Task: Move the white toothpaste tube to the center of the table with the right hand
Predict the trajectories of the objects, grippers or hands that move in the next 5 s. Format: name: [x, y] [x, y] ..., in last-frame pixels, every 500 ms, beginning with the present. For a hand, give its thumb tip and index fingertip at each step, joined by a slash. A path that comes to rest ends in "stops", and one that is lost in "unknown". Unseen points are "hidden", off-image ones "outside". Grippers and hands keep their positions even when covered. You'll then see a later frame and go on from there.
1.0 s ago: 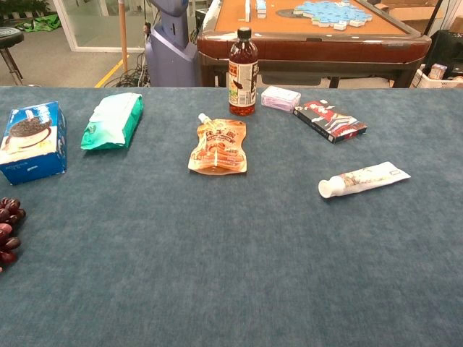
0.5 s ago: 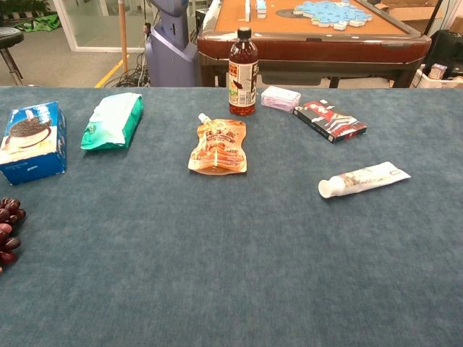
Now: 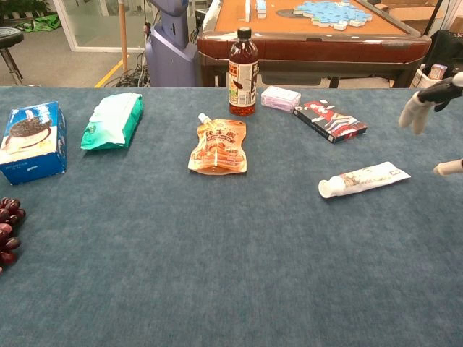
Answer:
white toothpaste tube: [364, 179] [364, 179] [364, 179] [365, 180] [368, 181] [370, 183] [359, 175] [326, 149] [279, 148] [251, 150] [240, 151]
left robot hand: outside outside outside outside outside outside outside [6, 173]/[59, 119] [70, 185]/[129, 134] [107, 195]/[170, 146] [118, 204]/[183, 156]
right robot hand: [435, 171]/[402, 125] [381, 183]/[353, 150] [360, 189]/[339, 164] [357, 192]/[340, 173] [359, 192]/[346, 176] [353, 188]/[342, 174] [338, 178]/[327, 164] [304, 159]/[289, 147] [257, 159]/[241, 147] [230, 160]/[213, 148] [219, 162]/[204, 150]

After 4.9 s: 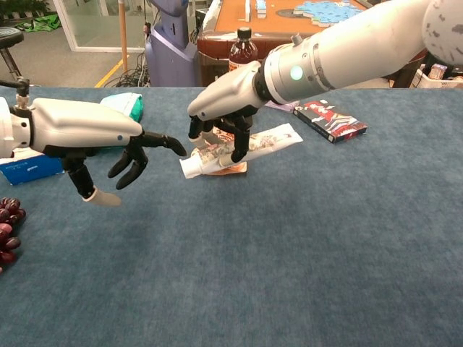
white toothpaste tube: [241, 151] [237, 151] [226, 143] [221, 141] [217, 137] [218, 135] [213, 133] [227, 133] [238, 151] [239, 196] [237, 203]
left robot hand: [119, 202]/[184, 154] [116, 212]/[181, 166] [114, 220]/[179, 177] [116, 222]/[180, 180] [118, 224]/[183, 182] [117, 229]/[178, 193] [118, 231]/[177, 198] [102, 222]/[163, 187] [74, 205]/[136, 167] [61, 198]/[122, 159] [56, 181]/[112, 138]
right robot hand: [220, 162]/[205, 150] [218, 163]/[202, 150] [211, 159]/[198, 148] [206, 155]/[195, 147] [201, 151]/[195, 143] [197, 147]/[195, 140] [190, 143]/[188, 136] [204, 139]/[202, 131] [217, 149]/[213, 139] [224, 166]/[216, 147] [270, 127]/[223, 67]

